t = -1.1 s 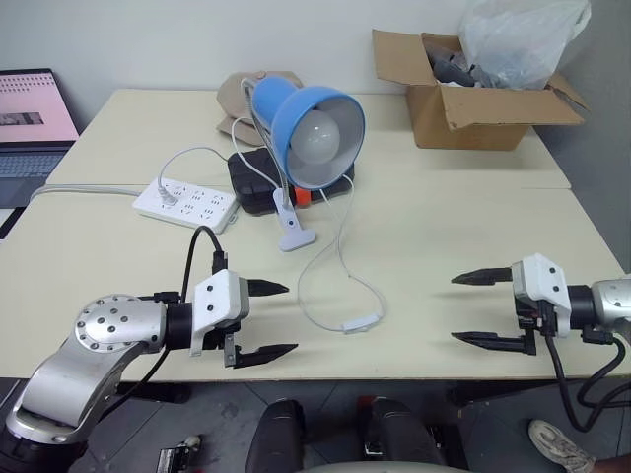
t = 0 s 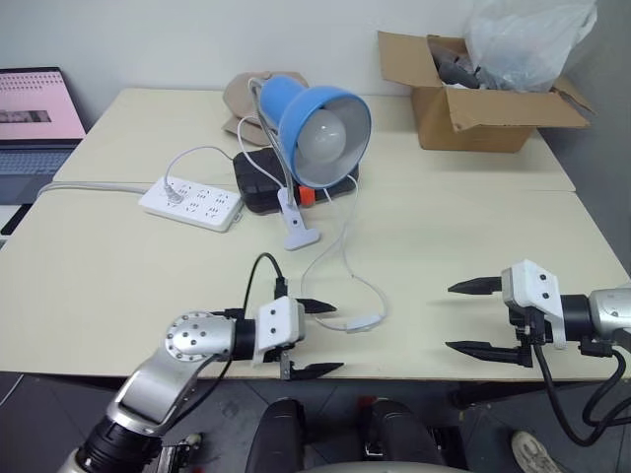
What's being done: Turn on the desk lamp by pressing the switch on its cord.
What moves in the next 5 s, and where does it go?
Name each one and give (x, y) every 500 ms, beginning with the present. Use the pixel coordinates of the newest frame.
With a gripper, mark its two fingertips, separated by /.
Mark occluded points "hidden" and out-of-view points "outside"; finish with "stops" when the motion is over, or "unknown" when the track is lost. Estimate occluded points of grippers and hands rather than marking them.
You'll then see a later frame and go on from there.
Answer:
white inline cord switch: (362, 322) (362, 322) (361, 322) (352, 312) (343, 292) (340, 285) (339, 285) (338, 286) (340, 283) (341, 275) (353, 273)
left gripper: (337, 309)/(344, 364) (351, 310)/(356, 352) (357, 311)/(361, 338) (346, 308)/(349, 321) (337, 289)/(341, 302) (334, 282)/(338, 295) (333, 282)/(337, 295) (332, 283)/(336, 296) (334, 280)/(338, 294) (336, 272)/(339, 285) (347, 265)/(350, 284)
right gripper: (448, 290)/(445, 343) (455, 290)/(449, 342) (456, 289)/(448, 341) (426, 275)/(418, 327) (372, 261)/(364, 309) (344, 262)/(337, 302) (343, 270)/(338, 298) (341, 278)/(340, 294) (336, 276)/(335, 299) (357, 253)/(351, 302) (401, 260)/(387, 306)

